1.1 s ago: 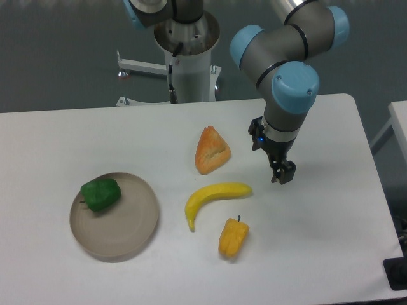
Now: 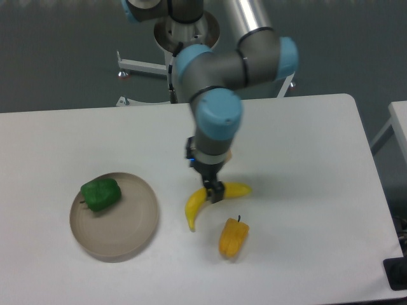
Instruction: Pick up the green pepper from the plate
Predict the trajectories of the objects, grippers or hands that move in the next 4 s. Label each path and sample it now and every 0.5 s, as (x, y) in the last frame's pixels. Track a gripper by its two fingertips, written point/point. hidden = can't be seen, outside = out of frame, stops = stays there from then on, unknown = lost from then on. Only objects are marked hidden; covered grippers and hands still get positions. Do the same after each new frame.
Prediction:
green pepper: (100, 194) (100, 194) (100, 194) (102, 194) (104, 194) (142, 187) (209, 174) (239, 171) (259, 171)
gripper: (211, 196)/(195, 166) (150, 202)/(135, 172) (114, 204)/(99, 176) (111, 208)/(96, 180) (102, 195)/(102, 195) (135, 189)/(134, 188) (210, 172)/(209, 171) (262, 168)/(261, 167) (269, 173)/(269, 171)

